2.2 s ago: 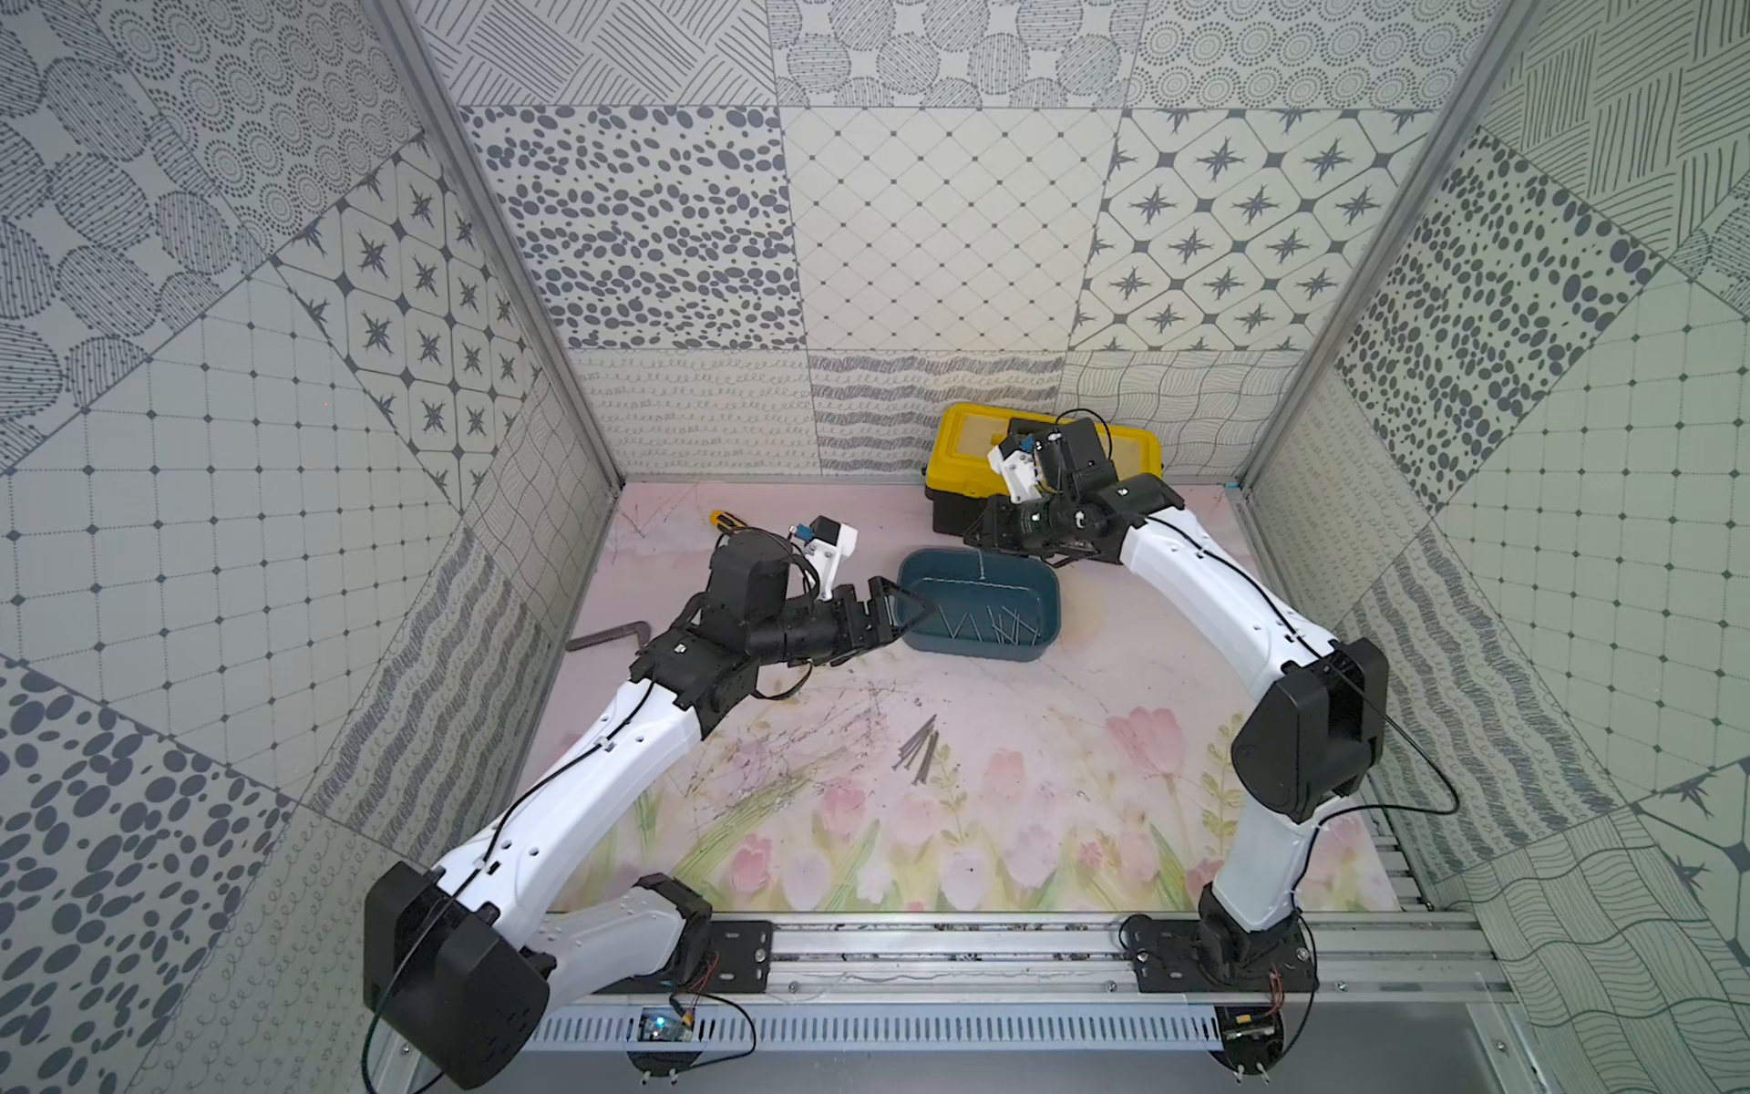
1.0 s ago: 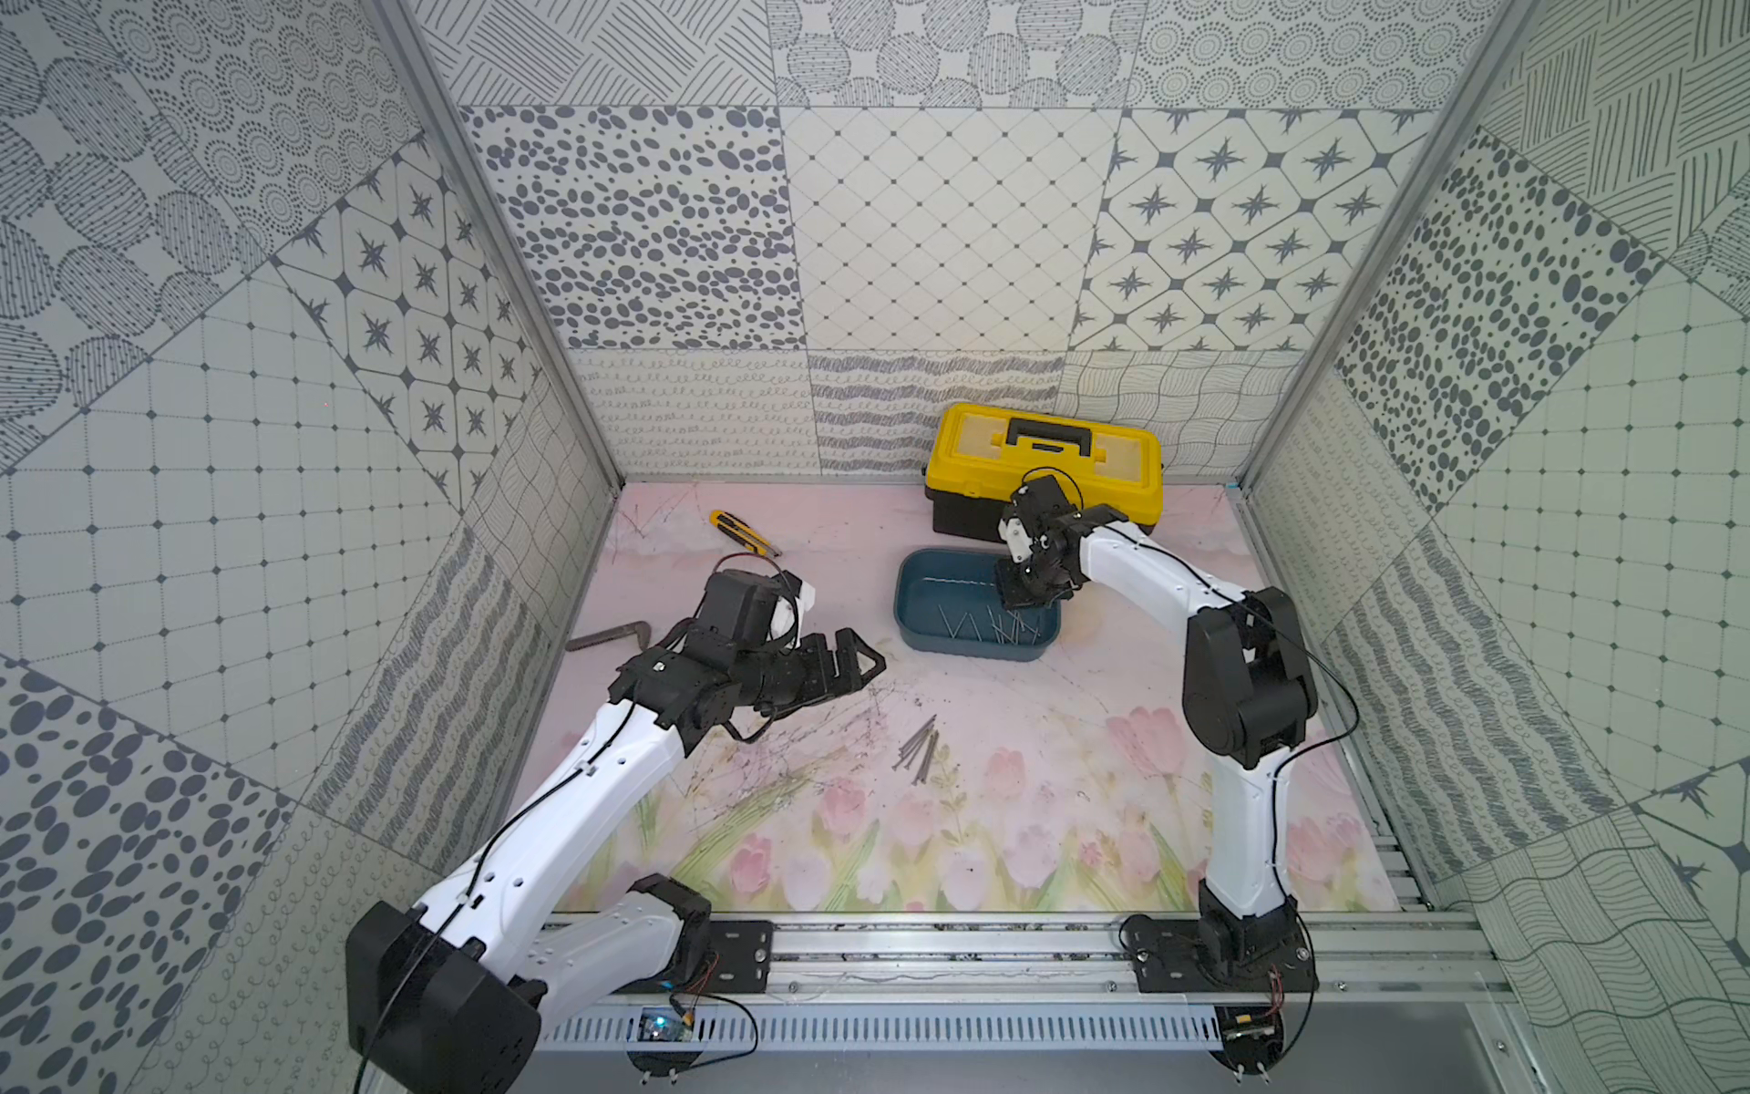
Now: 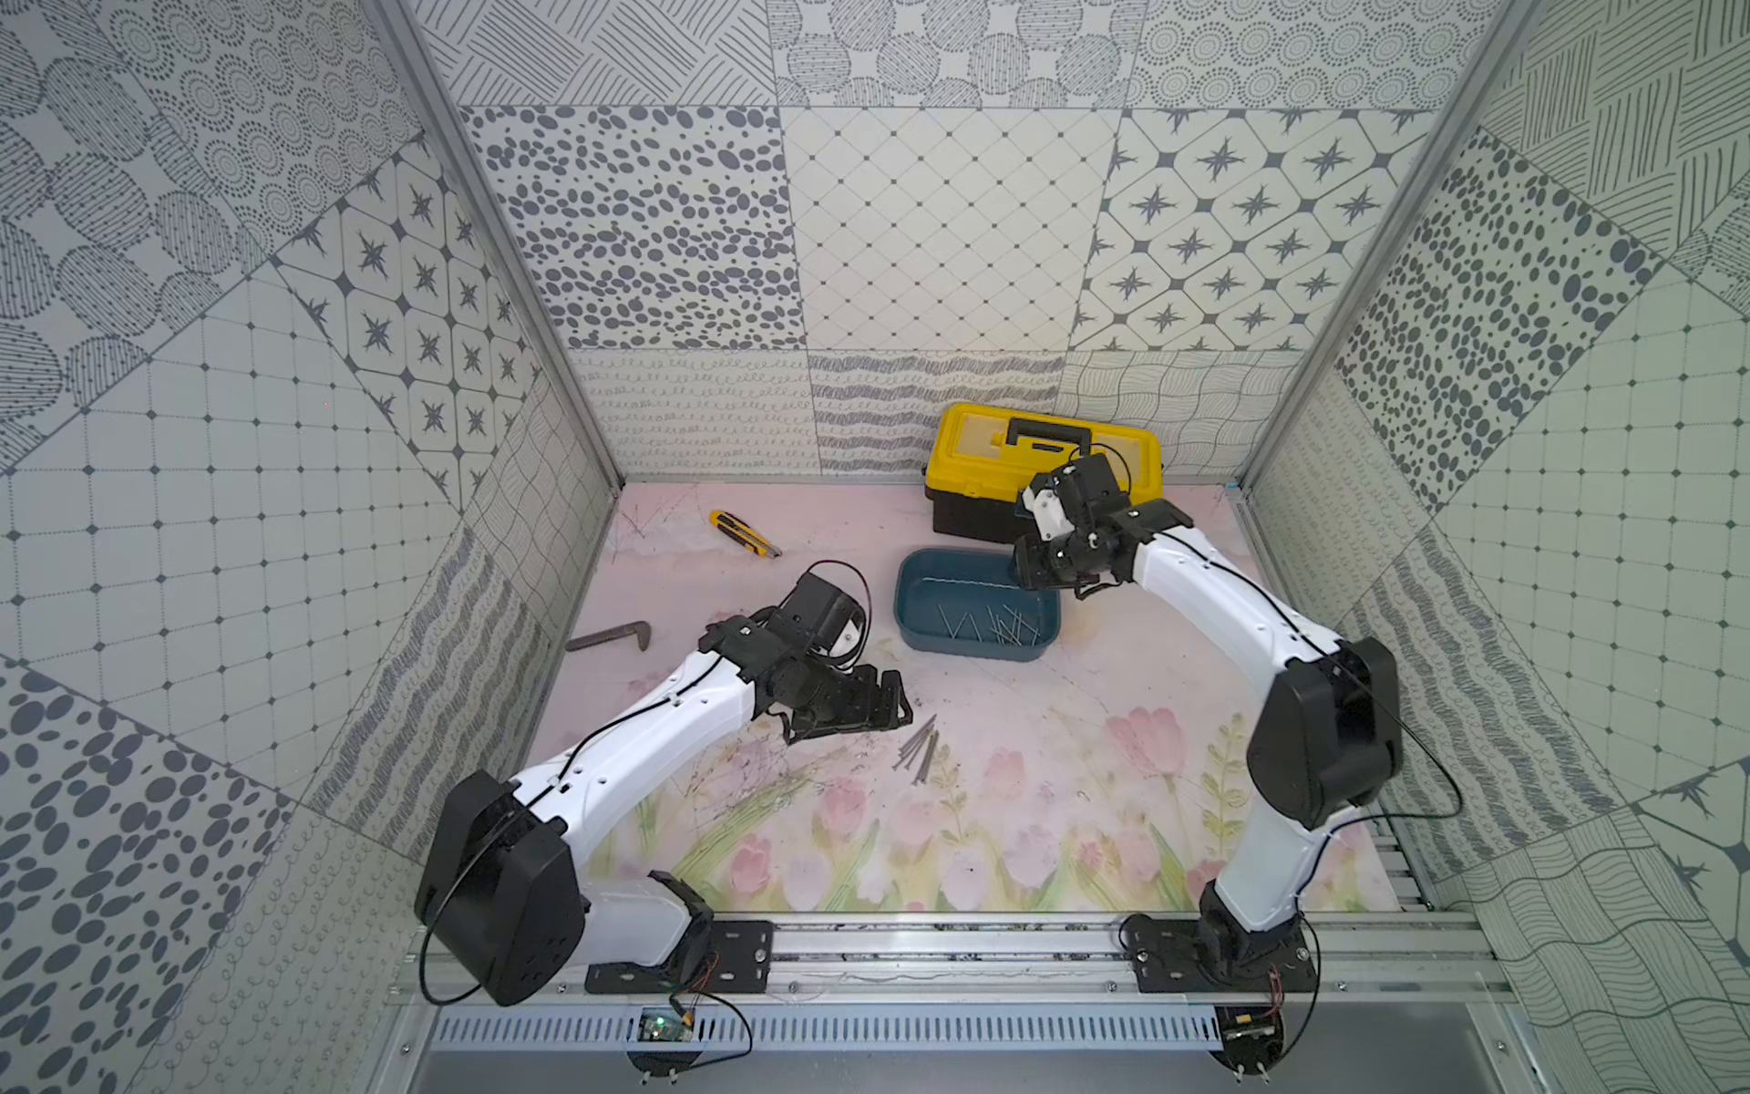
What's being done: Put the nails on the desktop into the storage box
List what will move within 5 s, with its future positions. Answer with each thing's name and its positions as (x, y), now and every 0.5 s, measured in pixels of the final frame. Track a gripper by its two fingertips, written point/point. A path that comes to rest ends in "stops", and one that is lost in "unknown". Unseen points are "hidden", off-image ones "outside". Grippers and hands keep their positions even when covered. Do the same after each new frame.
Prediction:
steel nail: (930, 755) (930, 755) (930, 755) (930, 755) (930, 755) (945, 760) (962, 763) (969, 763) (965, 763) hidden hidden
left gripper: (911, 708)/(908, 725) (932, 733)/(924, 749) (922, 736)/(905, 744) (922, 736)/(908, 741) (924, 736)/(910, 741) (932, 742)/(918, 747) (937, 746)/(924, 751) (934, 736)/(919, 741) (920, 728)/(906, 734) (890, 738)/(880, 751) (877, 741)/(868, 758)
right gripper: (1017, 574)/(1034, 588) (1053, 558)/(1072, 583) (1061, 566)/(1075, 593) (1053, 574)/(1069, 599) (1050, 572)/(1069, 597) (1052, 575)/(1068, 599) (1053, 580)/(1066, 604) (1051, 633)/(1066, 655) (1028, 715)/(1046, 734) (981, 753)/(996, 770) (960, 771)/(973, 784)

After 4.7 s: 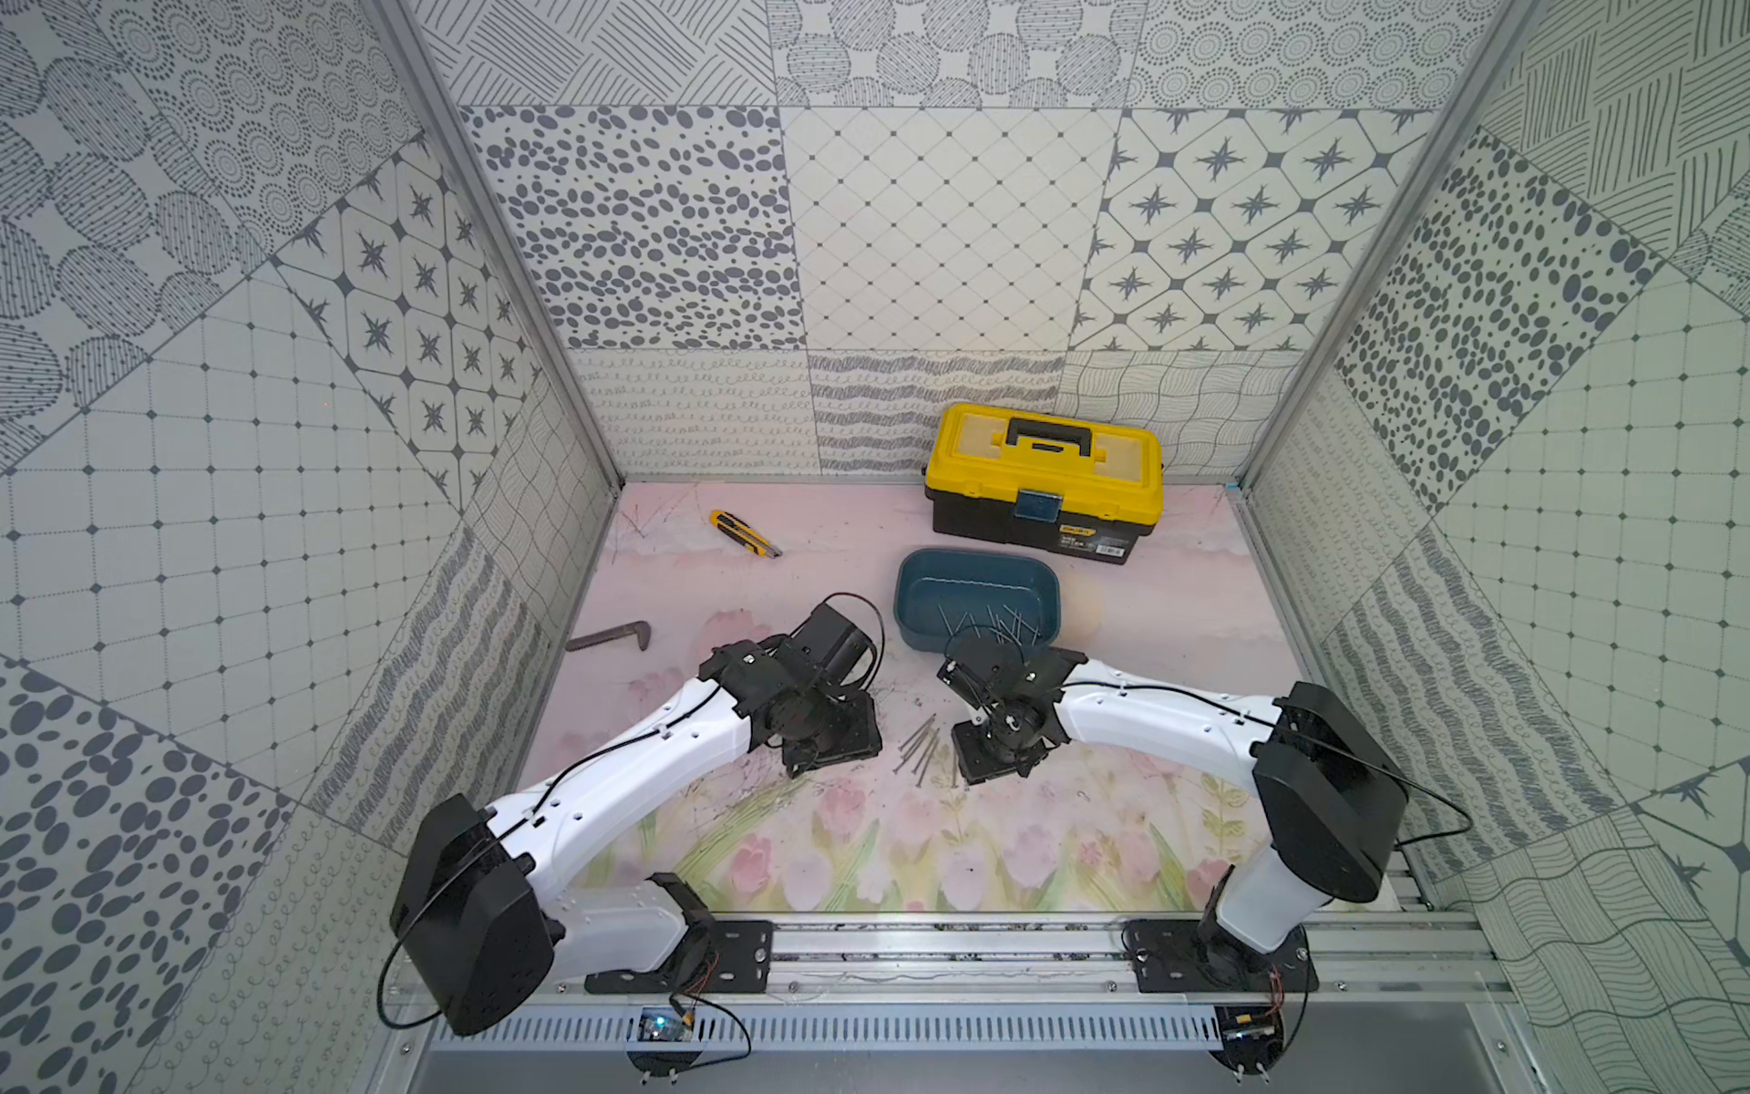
left gripper: (878, 741)/(870, 758) (876, 741)/(868, 758) (874, 741)/(866, 758) (872, 741)/(864, 758) (930, 680)/(902, 711) (984, 630)/(944, 668) (1014, 621)/(993, 651) (1011, 623)/(991, 648) (1005, 626)/(988, 644) (995, 628)/(986, 640) (987, 629)/(984, 637)
right gripper: (962, 769)/(976, 785) (959, 772)/(972, 784) (955, 776)/(967, 783) (951, 779)/(962, 782) (983, 701)/(990, 705) (1007, 636)/(1010, 641) (997, 629)/(1000, 635) (992, 633)/(994, 638) (986, 639)/(988, 644) stops

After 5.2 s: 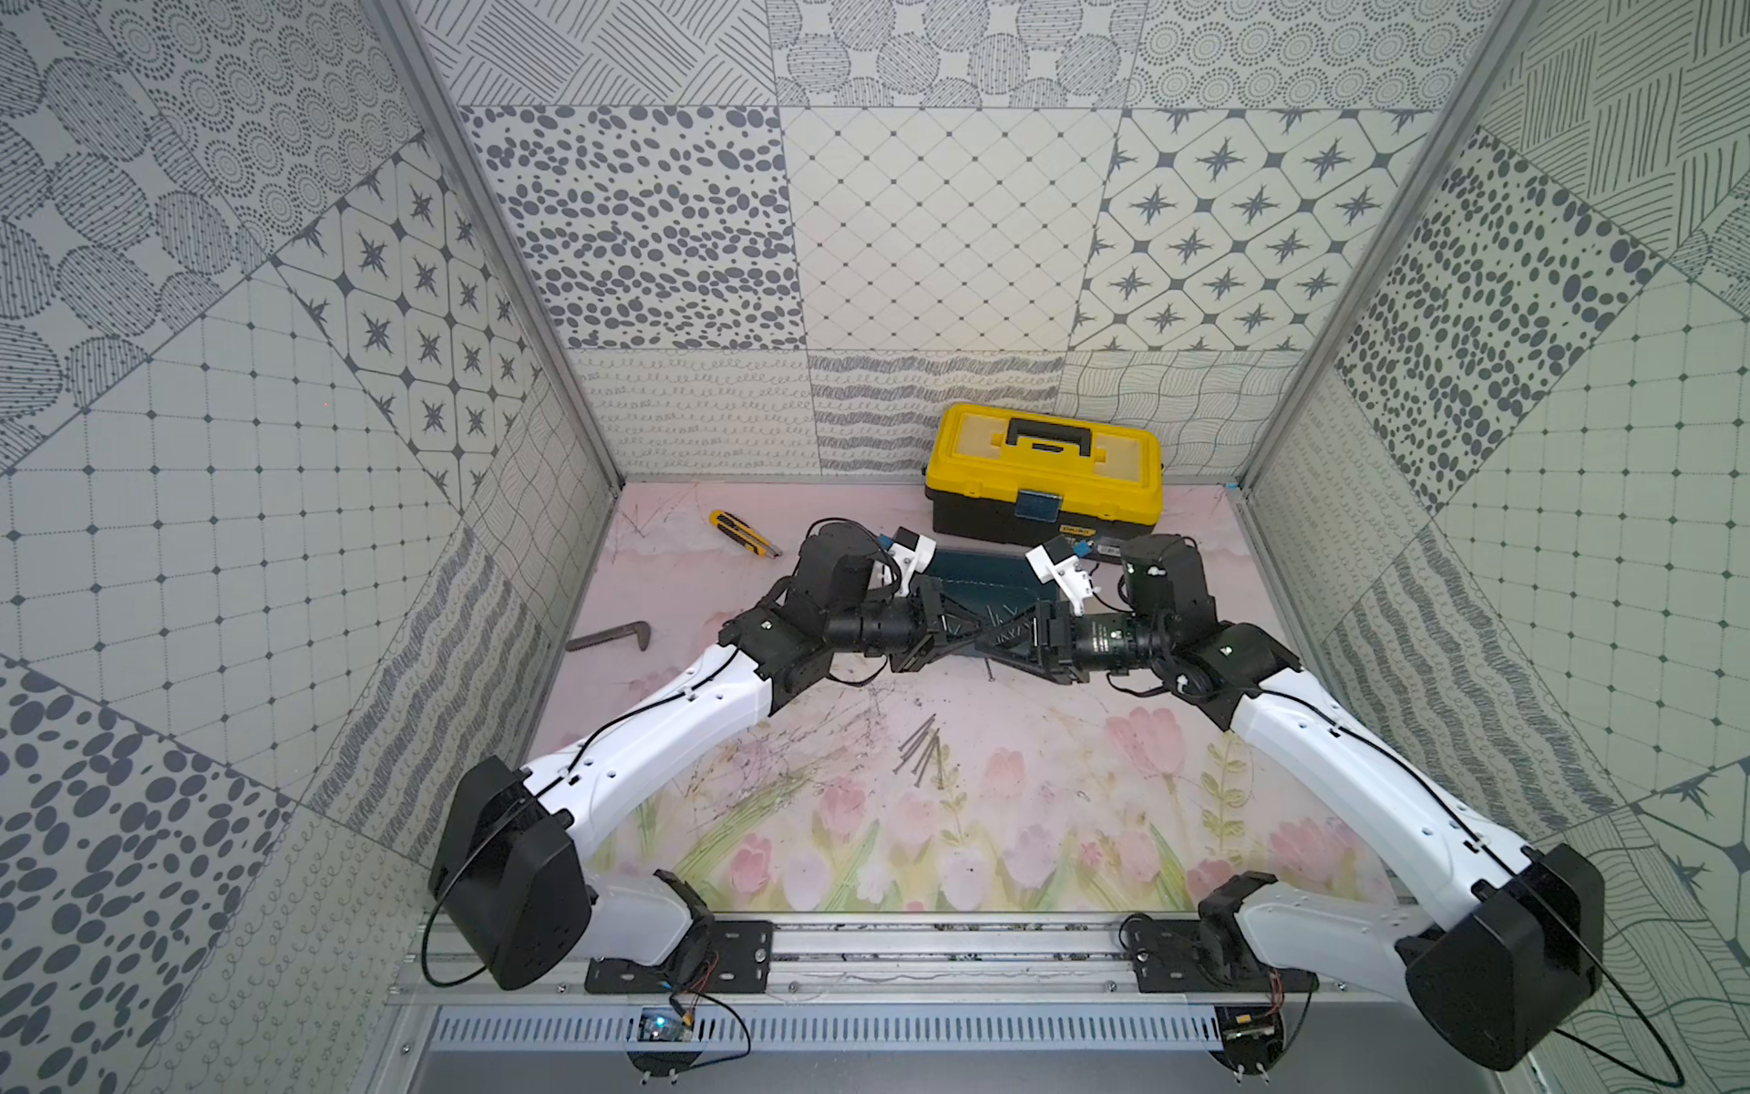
steel nail: (987, 662) (982, 654) (984, 617) (973, 595) (960, 602) (956, 612) (955, 622) stops
left gripper: (987, 629)/(984, 637) (984, 618)/(982, 626) (987, 584)/(982, 592) (978, 566)/(971, 572) (963, 579)/(955, 582) (959, 592)/(950, 595) (957, 605)/(949, 607) (961, 609)/(940, 612) (965, 597)/(931, 600) (936, 637)/(907, 644) (900, 692)/(879, 705)
right gripper: (987, 626)/(982, 651) (995, 593)/(1014, 624) (1041, 612)/(1049, 642) (1050, 626)/(1058, 652) (1054, 631)/(1060, 654) (1058, 634)/(1063, 655) (1060, 637)/(1066, 656) (1070, 646)/(1077, 665) (1070, 657)/(1078, 674) (1036, 693)/(1047, 708) (995, 735)/(1010, 749)

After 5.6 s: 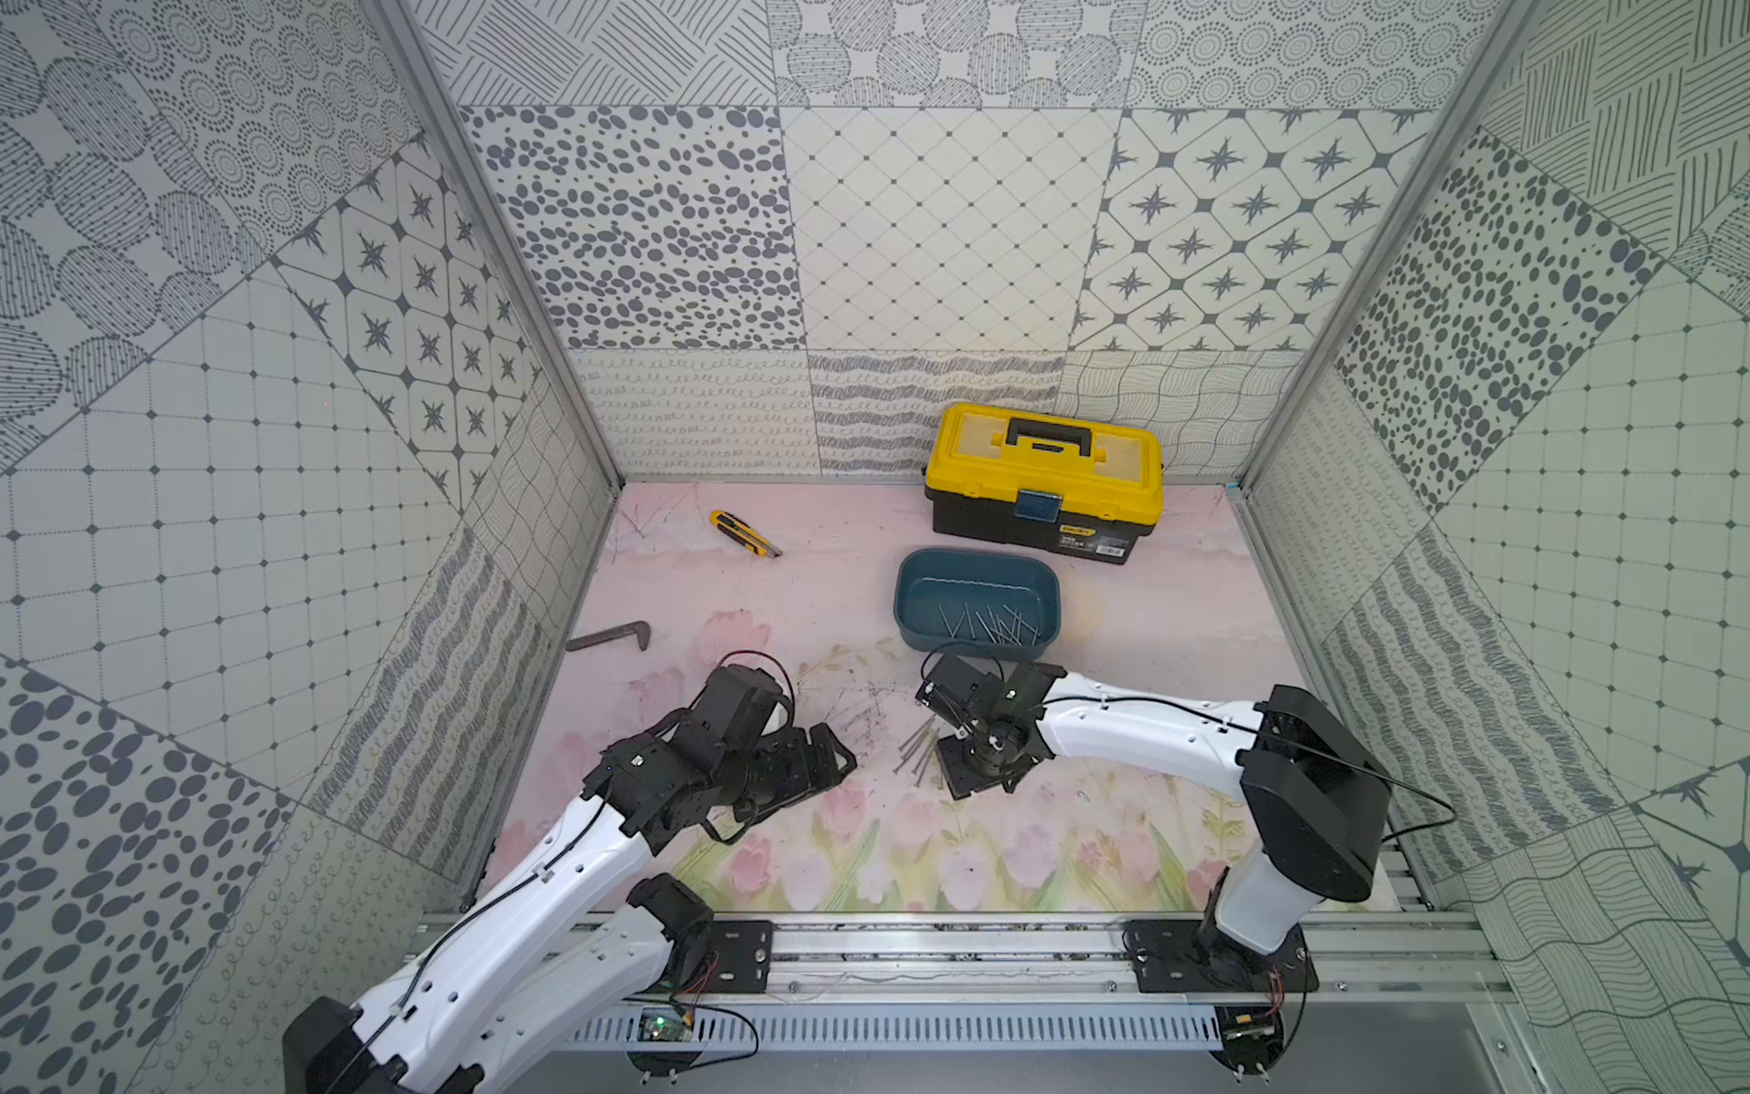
steel nail: (941, 763) hidden hidden hidden hidden (1013, 670) (1017, 621) (1017, 619) (1021, 611) (1027, 603) (1024, 593)
left gripper: (856, 758)/(845, 777) (860, 765)/(849, 783) (864, 768)/(853, 784) (870, 766)/(859, 782) (911, 713)/(876, 743) (959, 653)/(914, 690) (1020, 583)/(984, 618) (1024, 585)/(1005, 607) (1029, 579)/(1016, 595) (1033, 572)/(1024, 584) (1030, 563)/(1024, 571)
right gripper: (946, 785)/(965, 799) (934, 783)/(954, 793) (931, 782)/(947, 788) (932, 782)/(943, 785) (979, 717)/(986, 722) (1009, 657)/(1013, 663) (1014, 604)/(1017, 613) (1014, 604)/(1017, 613) (1027, 605)/(1031, 619) (1043, 606)/(1047, 626) (1063, 614)/(1069, 638)

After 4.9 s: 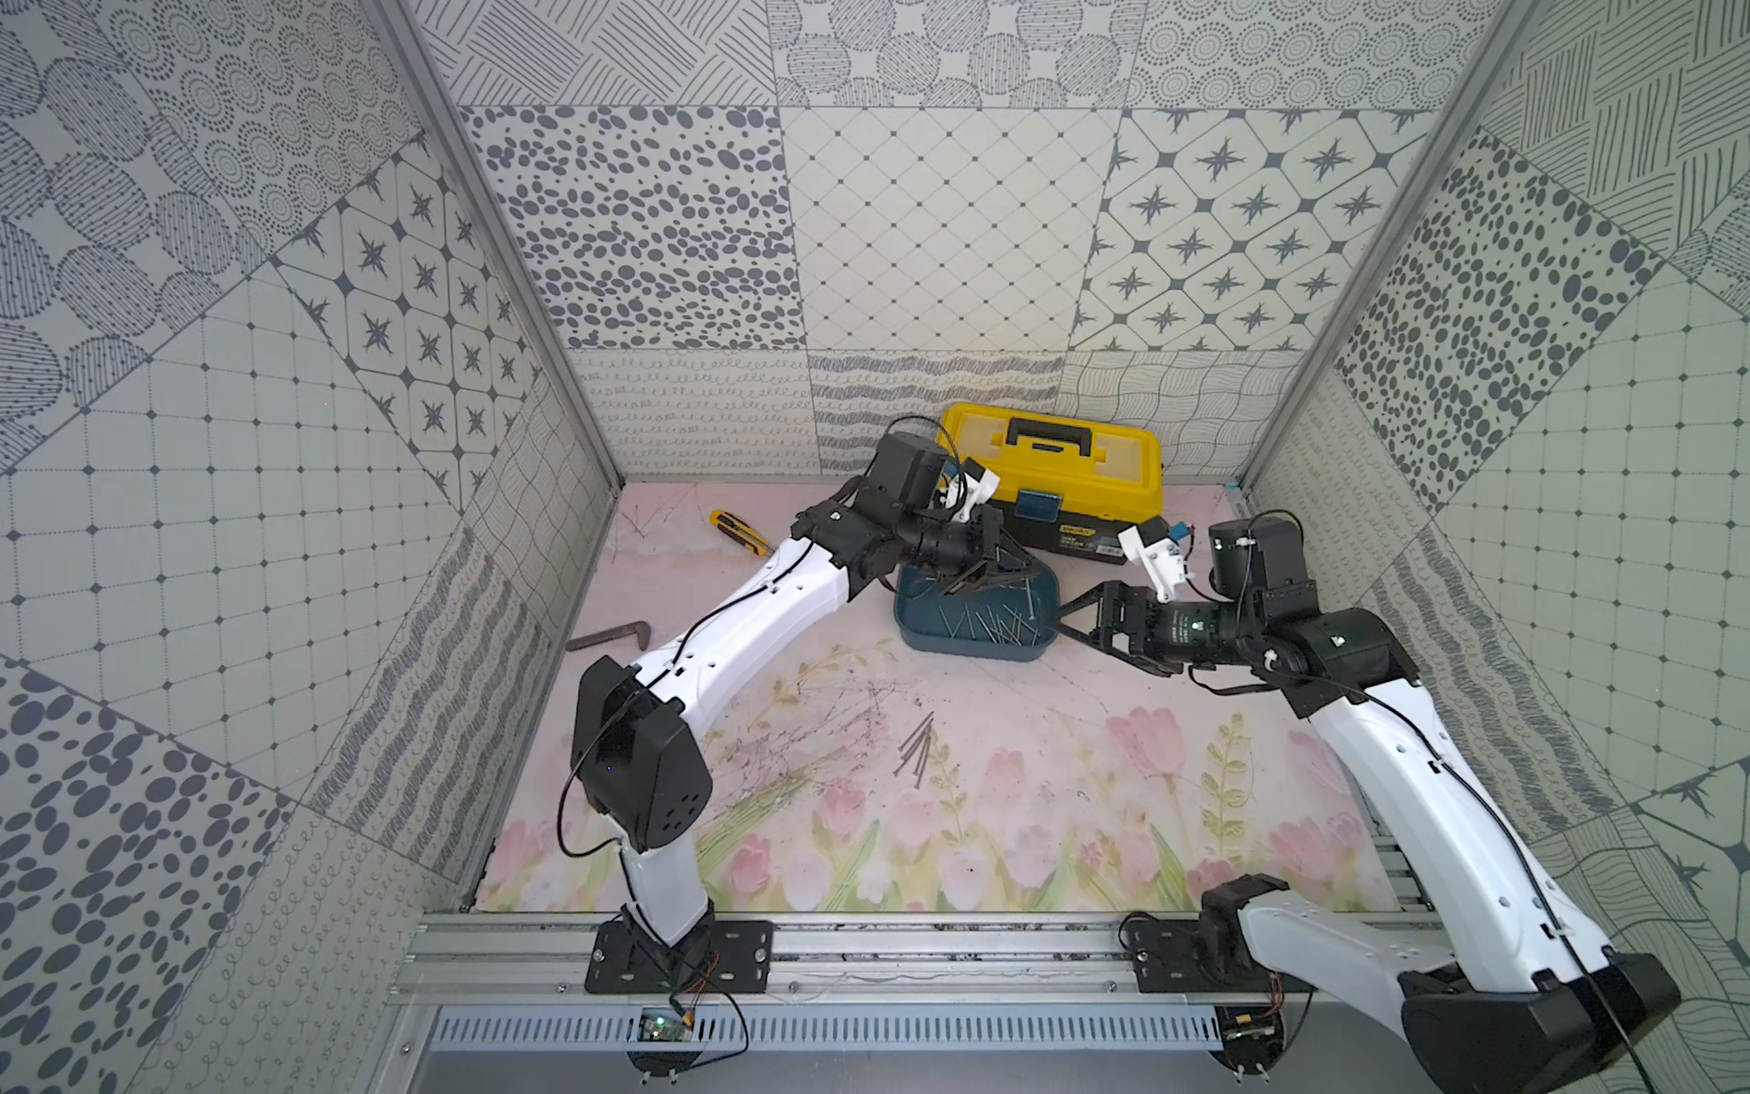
steel nail: (1031, 596) (998, 580) (969, 588) (956, 599) (953, 613) (951, 624) hidden hidden (965, 626) stops
left gripper: (1036, 566)/(1031, 574) (1003, 550)/(995, 558) (974, 561)/(964, 566) (961, 576)/(950, 579) (959, 593)/(948, 596) (957, 612)/(942, 615) (957, 638)/(919, 639) (950, 718)/(894, 711) (945, 823)/(883, 802) (953, 824)/(895, 805) (953, 806)/(905, 792)
right gripper: (1055, 607)/(1061, 632) (1091, 643)/(1099, 662) (1103, 649)/(1113, 670) (1109, 652)/(1120, 673) (1113, 653)/(1124, 675) (1110, 655)/(1121, 676) (1081, 659)/(1090, 679) (1059, 662)/(1067, 681) stops

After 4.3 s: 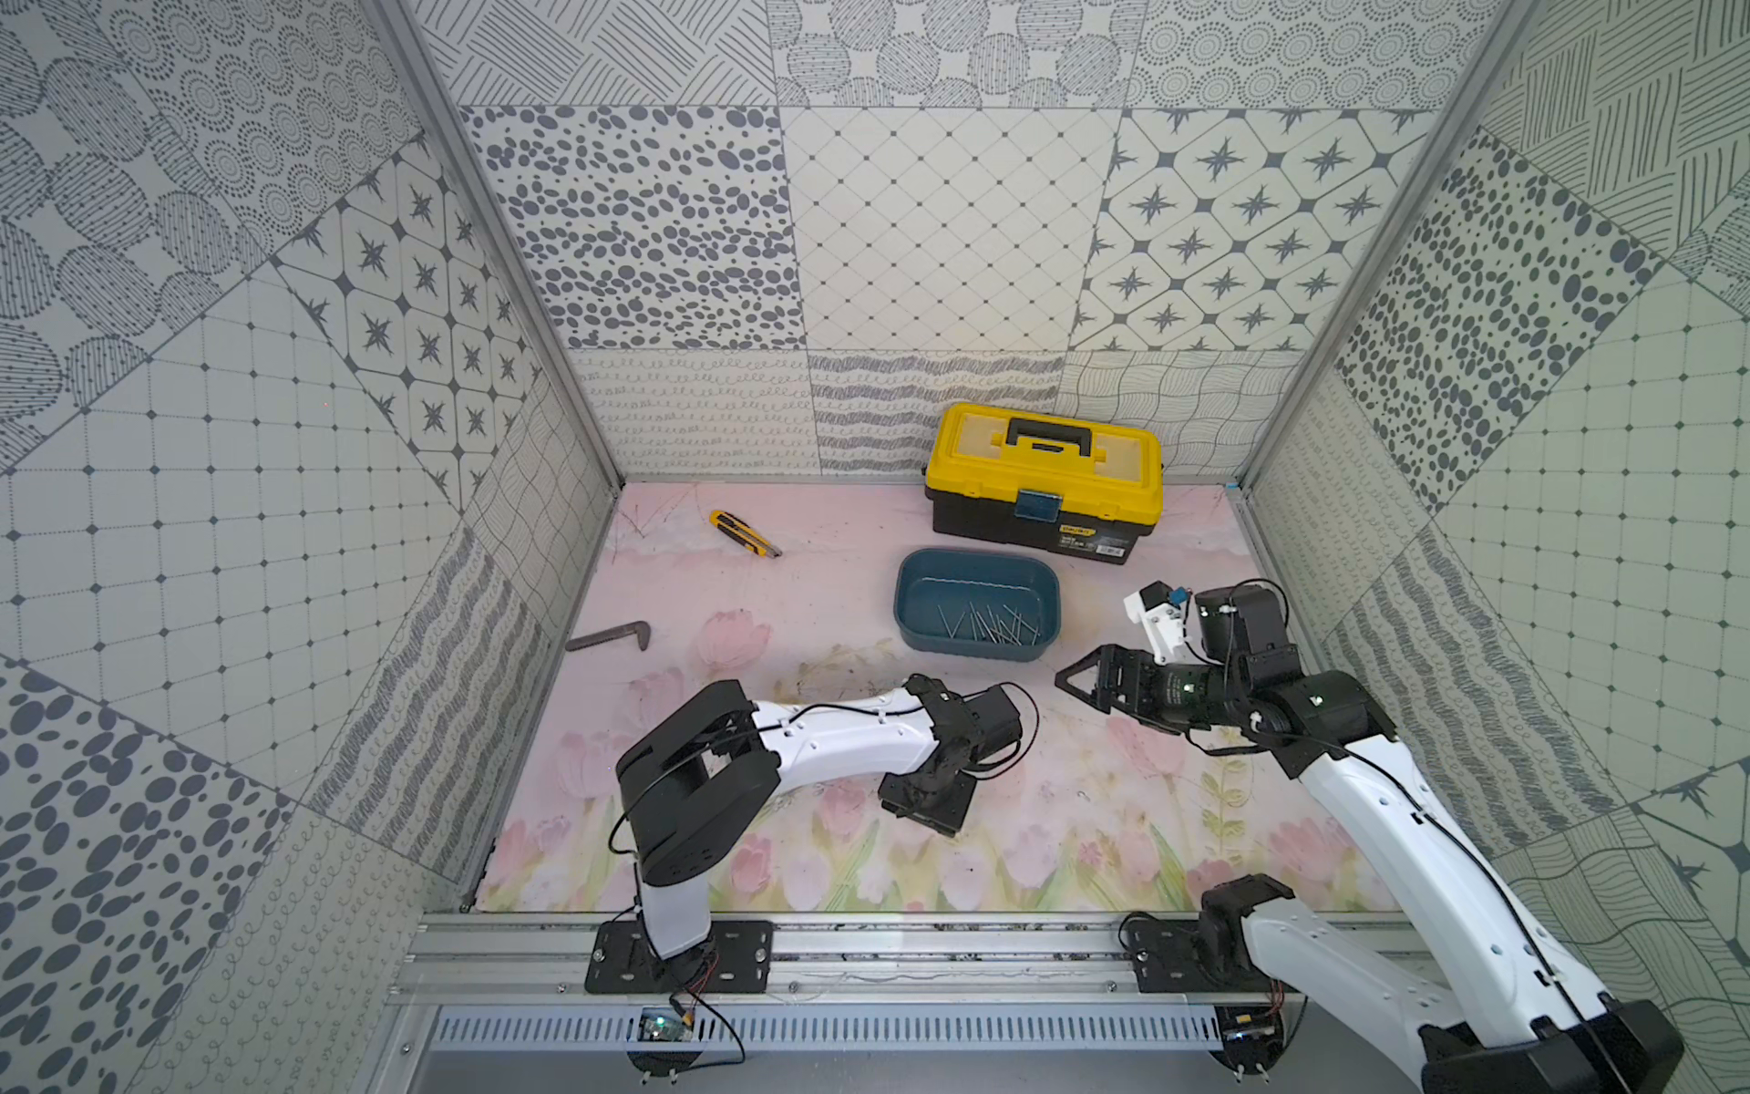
left gripper: (951, 834)/(891, 812) (954, 810)/(900, 793) (951, 801)/(913, 790) (948, 798)/(921, 790) (945, 795)/(929, 790) (952, 787)/(941, 786) (975, 769)/(965, 770) (1027, 722)/(1021, 730) (1047, 710)/(1042, 718) (1068, 697)/(1062, 705) (1062, 682)/(1056, 692)
right gripper: (1055, 673)/(1064, 689) (1055, 673)/(1064, 692) (1055, 673)/(1064, 692) (1054, 673)/(1062, 692) (1053, 673)/(1061, 692) (1049, 667)/(1059, 686) (1045, 656)/(1058, 678) (1045, 643)/(1066, 675) (1046, 647)/(1065, 673) (1047, 650)/(1064, 671) (1048, 635)/(1059, 650)

